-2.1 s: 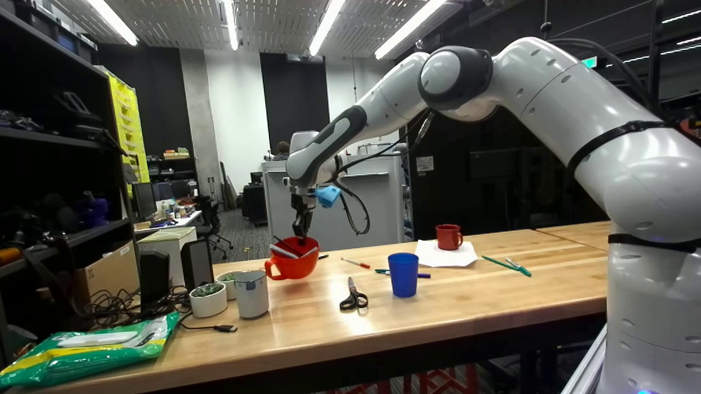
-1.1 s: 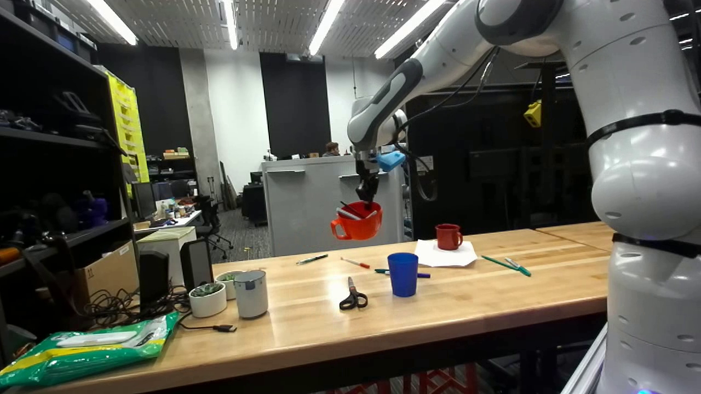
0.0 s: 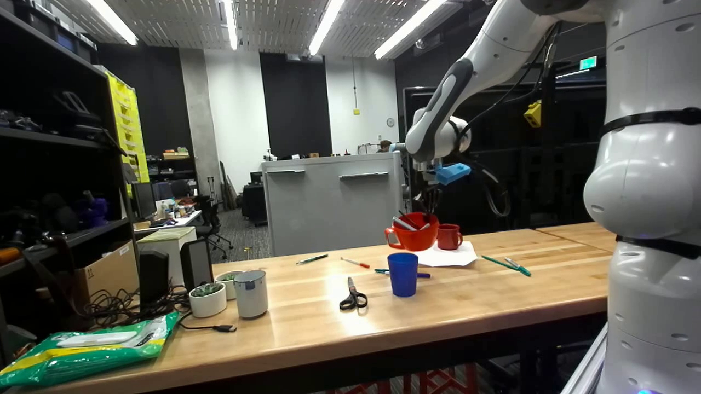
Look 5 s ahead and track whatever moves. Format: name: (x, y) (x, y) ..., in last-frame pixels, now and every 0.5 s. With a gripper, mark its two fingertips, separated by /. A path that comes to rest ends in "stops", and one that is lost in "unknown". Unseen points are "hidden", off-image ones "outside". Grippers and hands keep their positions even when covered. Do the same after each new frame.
red bowl with handle: (414, 232) (426, 236) (439, 243) (450, 251) (453, 256) stops
marker with red cap: (413, 223) (425, 228) (439, 234) (450, 243) stops
gray marker: (407, 227) (420, 231) (433, 236) (443, 243) (447, 247) stops
gripper: (429, 221)/(427, 222) (440, 227)/(438, 228) (455, 232)/(453, 233) (465, 238)/(464, 239) (469, 236)/(461, 242) (463, 223)/(451, 234) (446, 220)/(434, 231) (454, 228)/(440, 237) (461, 233)/(446, 242) (465, 237)/(449, 245) (465, 239)/(448, 246)

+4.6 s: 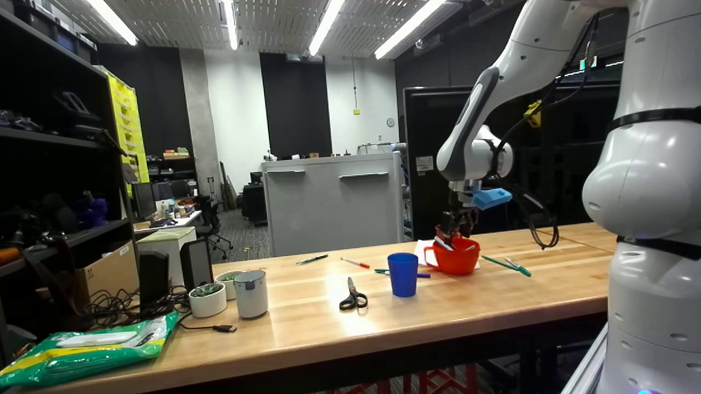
marker with red cap: (452, 246) (452, 246) (452, 246) (452, 246) (452, 247) (452, 248) (452, 248) (451, 248) (451, 248) (448, 246) (441, 236)
gripper: (465, 238)/(448, 245) (465, 240)/(449, 247) (464, 243)/(449, 250) (461, 244)/(447, 252) (456, 243)/(443, 252) (451, 245)/(439, 253) (446, 252)/(441, 256) (443, 254)/(442, 255) (441, 252)/(439, 254) (436, 247)/(434, 249) (430, 234)/(429, 235)

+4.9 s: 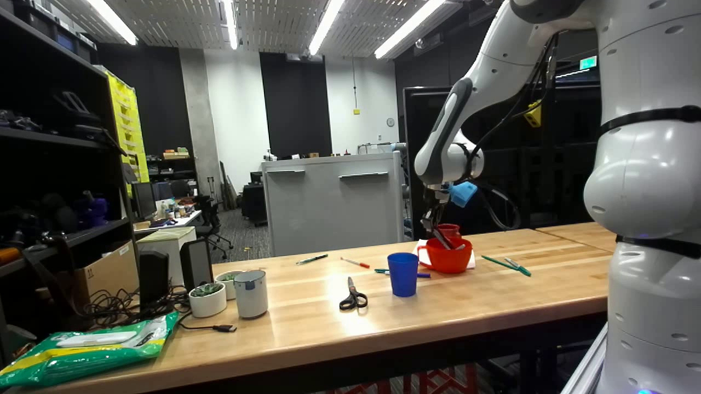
marker with red cap: (441, 238) (436, 225) (429, 216) (409, 216) (386, 217) (363, 221) (342, 237) (326, 250) (315, 262) (310, 273) (309, 283)
gripper: (431, 236)/(430, 237) (427, 225)/(426, 227) (422, 217)/(421, 218) (402, 213)/(401, 214) (376, 216)/(376, 217) (355, 226)/(355, 228) (333, 244)/(334, 245) (318, 258)/(319, 258) (308, 270)/(309, 271) (301, 278)/(303, 279) (294, 273)/(301, 275)

